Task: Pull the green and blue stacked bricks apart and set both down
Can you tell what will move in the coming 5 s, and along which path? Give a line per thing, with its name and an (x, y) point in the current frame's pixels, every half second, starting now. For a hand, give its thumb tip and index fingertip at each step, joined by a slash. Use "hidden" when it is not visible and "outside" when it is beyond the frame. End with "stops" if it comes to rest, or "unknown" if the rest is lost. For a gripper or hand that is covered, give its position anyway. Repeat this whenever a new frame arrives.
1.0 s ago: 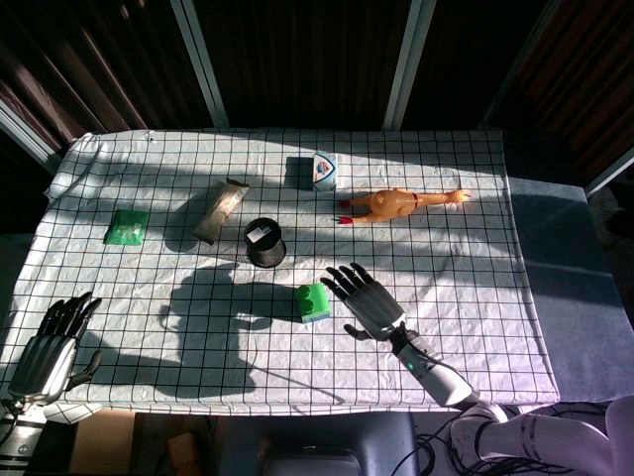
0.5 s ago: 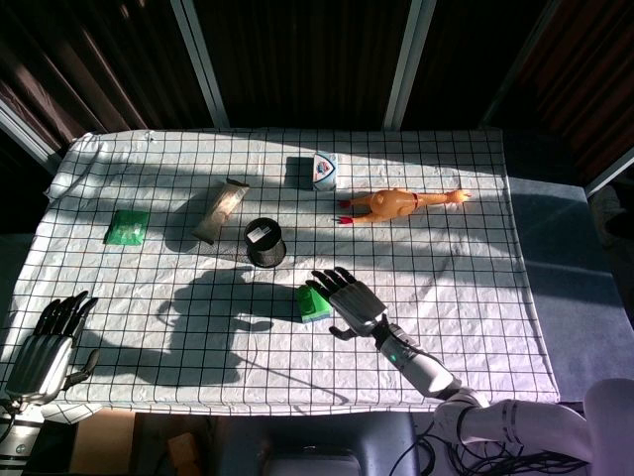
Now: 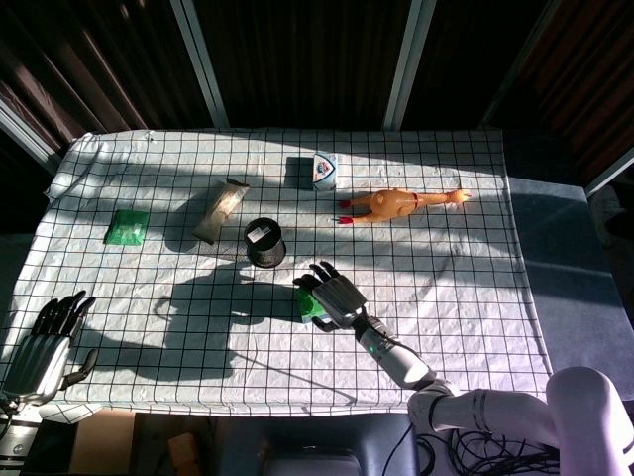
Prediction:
green toy brick: (312, 300) (311, 298) (303, 287) (274, 282) (253, 288) (243, 287) (241, 285) (251, 276) (294, 259) (365, 288) (367, 295)
blue toy brick: (314, 307) (312, 303) (293, 293) (263, 289) (241, 294) (230, 292) (227, 291) (219, 290) (194, 292) (180, 311) (178, 311)
left robot hand: (95, 350)/(95, 297) (96, 351)/(96, 298) (121, 343)/(114, 285) (192, 333)/(198, 294) (217, 327)/(225, 280) (227, 322)/(226, 273) (226, 313)/(221, 275) (215, 310)/(212, 274) (188, 312)/(184, 276) (174, 329)/(173, 295) (173, 333)/(166, 284)
right robot hand: (313, 318)/(294, 282) (312, 313)/(295, 281) (300, 306)/(286, 268) (276, 301)/(263, 260) (254, 307)/(240, 266) (244, 306)/(231, 264) (243, 304)/(230, 262) (252, 295)/(240, 253) (294, 279)/(284, 237) (363, 304)/(350, 270) (371, 315)/(353, 268)

